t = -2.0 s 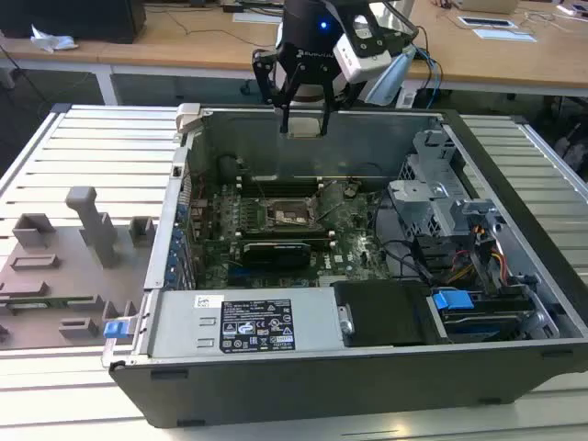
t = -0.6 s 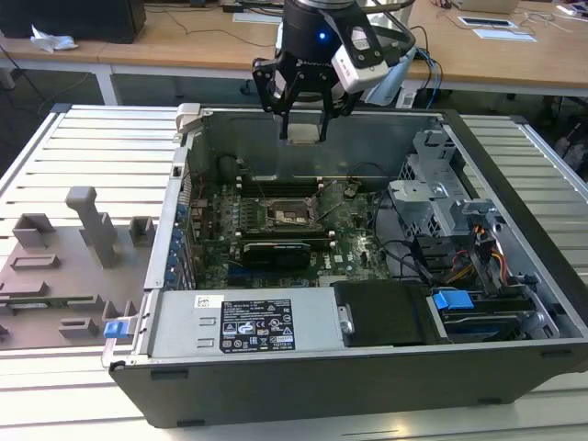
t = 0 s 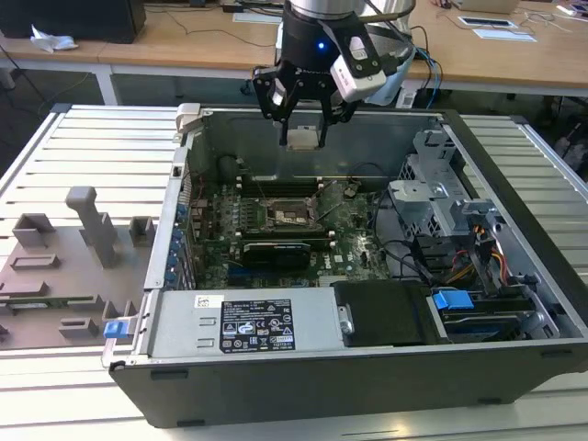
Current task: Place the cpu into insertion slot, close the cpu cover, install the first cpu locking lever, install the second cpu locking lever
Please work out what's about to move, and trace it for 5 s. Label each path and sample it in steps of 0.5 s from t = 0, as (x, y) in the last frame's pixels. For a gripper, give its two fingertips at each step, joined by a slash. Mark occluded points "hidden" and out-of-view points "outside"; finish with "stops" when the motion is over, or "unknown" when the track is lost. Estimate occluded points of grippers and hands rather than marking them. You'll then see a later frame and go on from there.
silver CPU chip: (302, 140) (302, 144) (302, 147) (301, 149) (301, 150) (301, 152) (300, 153) (300, 155) (300, 158) (300, 161) (300, 163)
gripper: (318, 143)/(286, 142) (318, 148)/(286, 147) (317, 151)/(286, 150) (317, 153)/(286, 152) (317, 155)/(285, 153) (316, 156)/(285, 155) (316, 157)/(285, 156) (316, 159)/(285, 158) (316, 162)/(285, 161) (315, 165)/(285, 163) (315, 167)/(285, 166)

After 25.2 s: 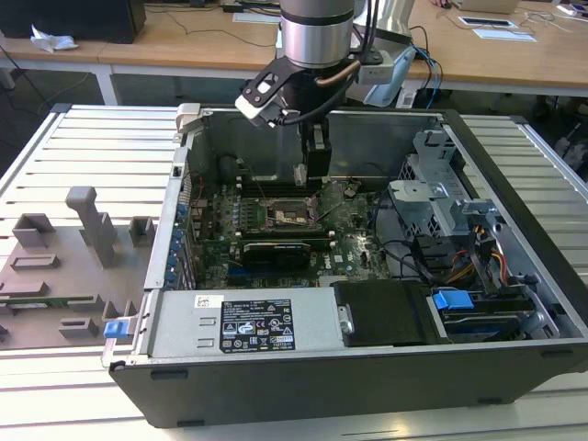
silver CPU chip: (311, 175) (311, 175) (311, 175) (311, 175) (311, 176) (311, 176) (311, 175) (308, 175) (305, 176) (300, 181) (298, 184)
gripper: (314, 189)/(310, 168) (313, 189)/(311, 169) (313, 189)/(311, 169) (313, 189)/(312, 169) (312, 189)/(312, 169) (312, 189)/(312, 169) (314, 189)/(310, 168) (314, 188)/(309, 168) (309, 190)/(304, 170) (303, 195)/(299, 174) (300, 199)/(296, 178)

